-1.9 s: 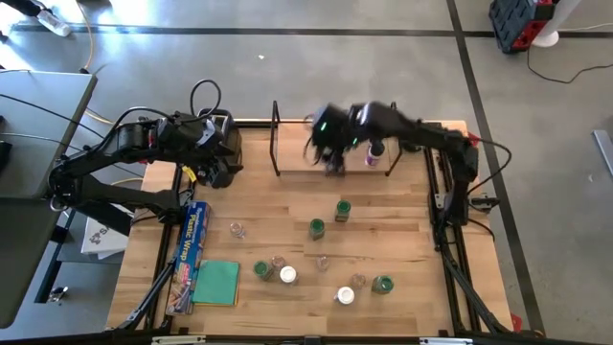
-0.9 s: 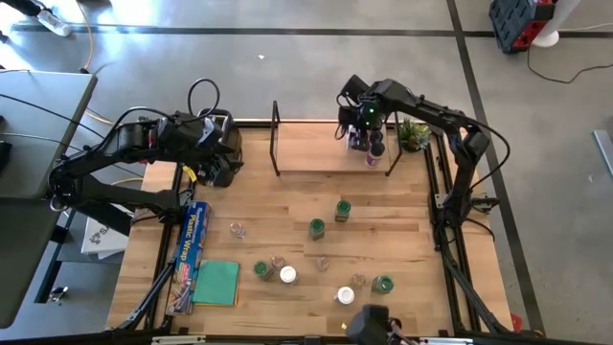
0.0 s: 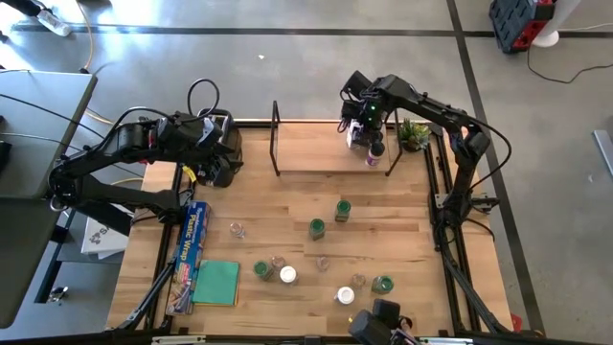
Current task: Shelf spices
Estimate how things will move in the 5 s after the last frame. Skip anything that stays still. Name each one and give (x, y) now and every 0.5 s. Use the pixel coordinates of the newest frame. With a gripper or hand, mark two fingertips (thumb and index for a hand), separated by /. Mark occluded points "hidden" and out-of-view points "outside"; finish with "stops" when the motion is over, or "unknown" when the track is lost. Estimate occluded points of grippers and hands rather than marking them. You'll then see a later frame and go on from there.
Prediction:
robot's right gripper: (356, 135)/(359, 123) (354, 130)/(358, 119) (339, 130)/(339, 130) (350, 130)/(350, 130) (347, 120)/(347, 120) (364, 132)/(364, 132) (360, 132)/(360, 132) (359, 130)/(359, 130) (360, 125)/(360, 125) stops

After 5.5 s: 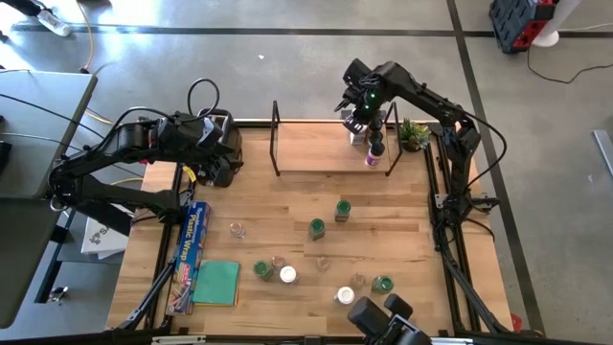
robot's right gripper: (359, 123)/(359, 123) (358, 124)/(358, 124) (355, 123)/(355, 123) (359, 124)/(359, 124) (358, 125)/(358, 125) (357, 125)/(357, 125) (357, 125)/(357, 125) (354, 116)/(354, 116) (330, 160)/(330, 160) (355, 256)/(355, 248) (345, 324)/(352, 302)

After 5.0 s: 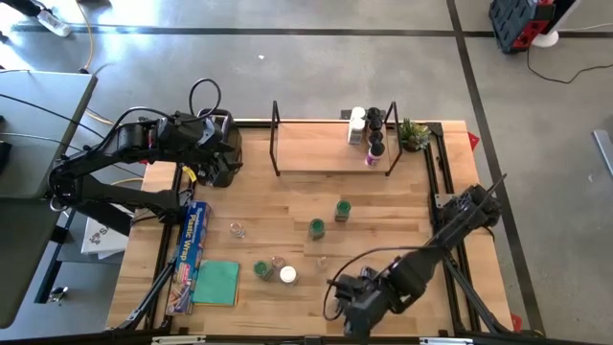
robot's right gripper: (345, 324)/(352, 302) (346, 305)/(355, 285) (341, 307)/(349, 287) (339, 305)/(345, 286) (345, 291)/(349, 278) (345, 191)/(347, 176) (346, 148)/(347, 136) (347, 155)/(347, 144) (350, 156)/(350, 144) (354, 151)/(354, 138) (356, 149)/(356, 135)

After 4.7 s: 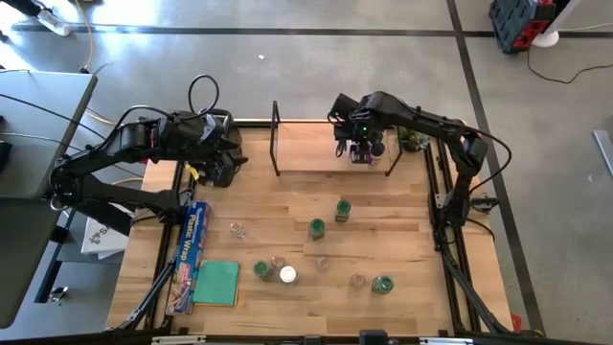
robot's right gripper: (355, 149)/(355, 136) (356, 148)/(357, 134) (358, 145)/(359, 131) (357, 143)/(360, 129) (358, 140)/(359, 140) (361, 140)/(361, 140) (356, 137)/(356, 137) (358, 136)/(358, 136) (358, 133)/(358, 133) (355, 156)/(355, 156) (358, 147)/(358, 147)

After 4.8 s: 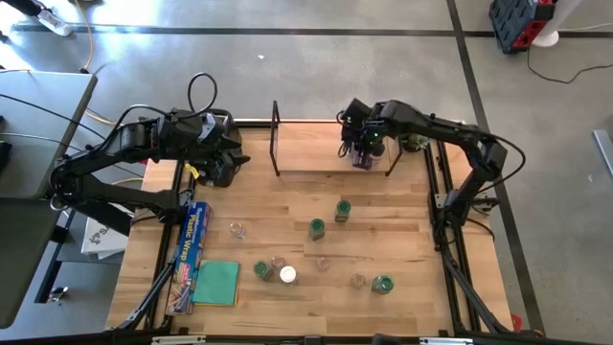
white-capped spice bottle: (289, 276) (289, 276) (289, 276) (289, 276) (288, 276) (287, 276) (288, 275) (288, 275) (289, 273) (286, 260) (318, 214)
robot's left gripper: (241, 145)/(249, 158) (241, 145)/(250, 158) (242, 145)/(249, 159) (240, 147)/(249, 159) (237, 164)/(241, 179) (222, 173)/(224, 189) (222, 172)/(225, 188) (222, 172)/(225, 188) (222, 172)/(226, 188) (223, 172)/(227, 187) (238, 152)/(243, 166)
robot's right gripper: (357, 147)/(357, 147) (358, 148)/(358, 148) (317, 173)/(317, 173) (295, 194)/(296, 186) (289, 262)/(291, 241) (277, 287)/(281, 266) (282, 281)/(288, 261) (282, 282)/(289, 263) (282, 277)/(288, 265) (280, 260)/(283, 245) (339, 182)/(338, 168)

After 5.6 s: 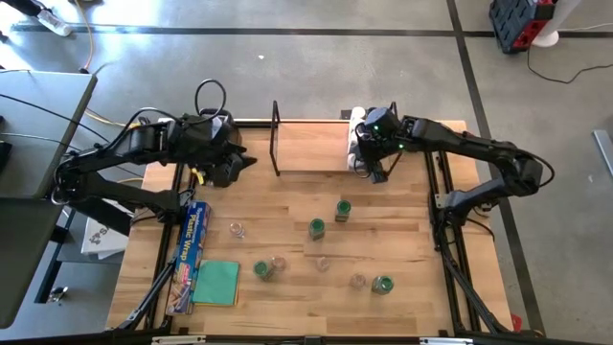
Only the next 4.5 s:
human hand: outside outside outside outside outside outside outside outside (579, 181)/(578, 194) (527, 103)/(532, 114)
robot's left gripper: (247, 150)/(256, 160) (249, 148)/(260, 158) (248, 147)/(259, 156) (248, 146)/(259, 156) (249, 146)/(260, 155) (251, 144)/(261, 153) (251, 144)/(261, 153) (250, 142)/(261, 152) (287, 178)/(284, 196) (315, 216)/(302, 231)
robot's right gripper: (353, 167)/(350, 156) (352, 167)/(349, 156) (354, 163)/(351, 150) (356, 163)/(353, 151) (356, 163)/(353, 150) (354, 158)/(351, 142) (352, 148)/(350, 131) (339, 169)/(338, 152) (338, 203)/(342, 189) (369, 227)/(380, 215)

